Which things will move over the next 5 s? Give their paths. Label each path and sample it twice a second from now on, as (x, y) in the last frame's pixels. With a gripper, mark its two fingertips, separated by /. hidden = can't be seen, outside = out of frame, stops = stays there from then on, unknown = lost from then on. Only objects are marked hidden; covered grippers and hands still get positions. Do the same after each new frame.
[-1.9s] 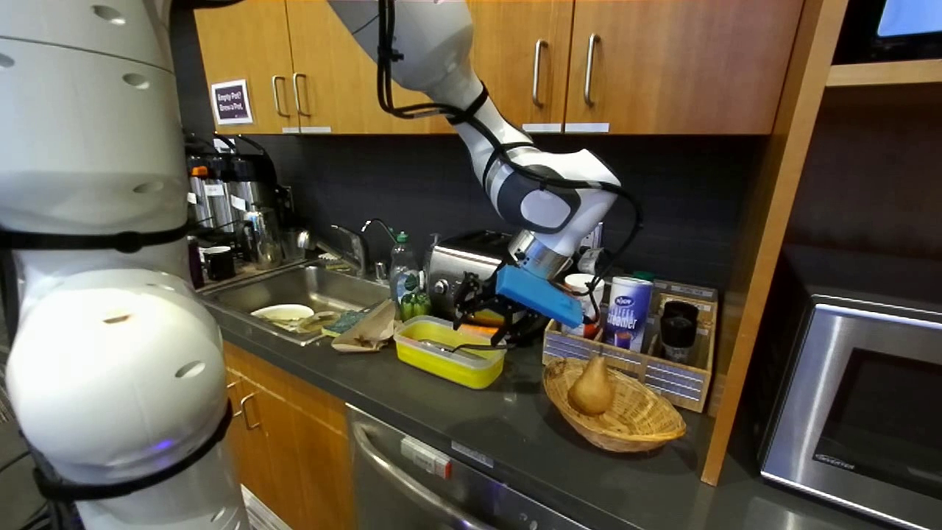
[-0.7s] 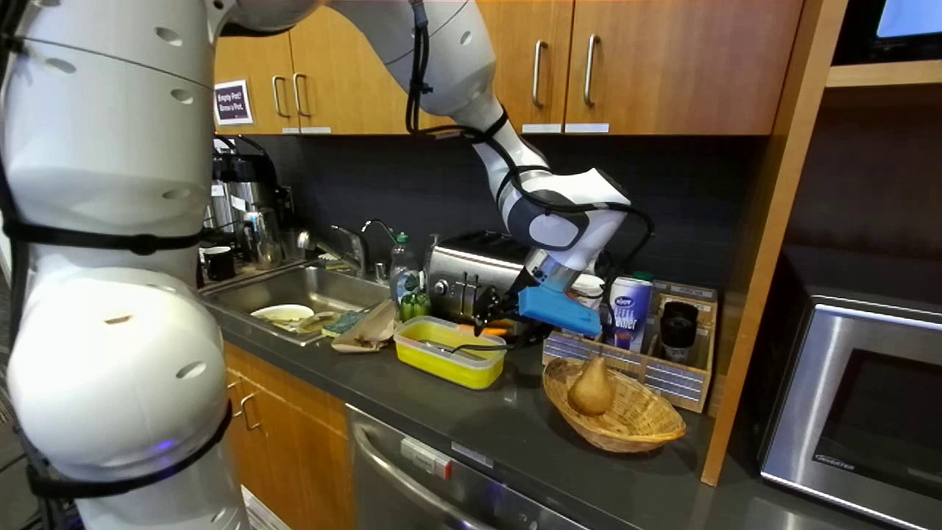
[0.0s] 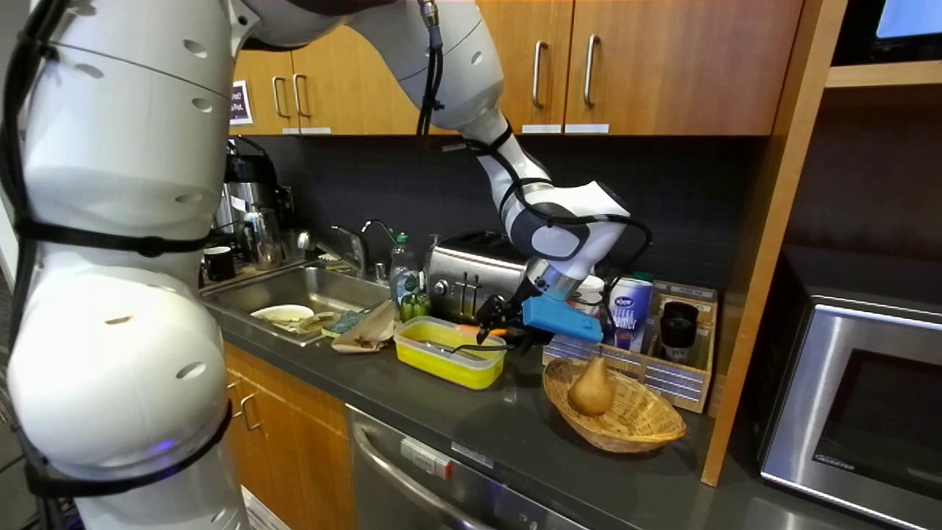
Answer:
gripper: (519, 352)/(480, 341) (515, 355)/(478, 346) (502, 356)/(487, 352) (500, 352)/(493, 351) (500, 352)/(493, 350) (500, 352)/(493, 350) (500, 351)/(494, 349) (499, 349)/(492, 347) (498, 349)/(491, 346) (496, 348)/(490, 346) (490, 344)/(488, 343)

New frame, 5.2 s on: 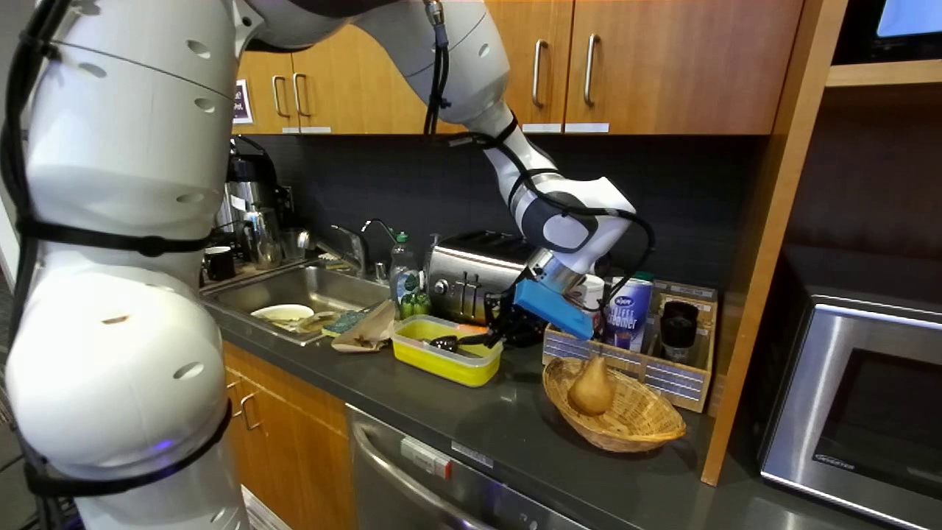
black spoon: (464, 342) (455, 345) (448, 347) (444, 347) (438, 346) (434, 346) (426, 340) (419, 335) (414, 331) (413, 326) (416, 323)
small red tomato: hidden hidden hidden (404, 347) (400, 347) (399, 347) (394, 343) (389, 337) (385, 331) (389, 324) (394, 321)
gripper: (488, 345)/(486, 344) (471, 351)/(469, 349) (461, 353)/(460, 351) (459, 350)/(458, 348) (452, 348)/(451, 346) (452, 348)/(451, 346) (446, 342)/(445, 340) (442, 337)/(441, 335) (442, 335)/(441, 333) (443, 329)/(442, 327) (448, 326)/(447, 324)

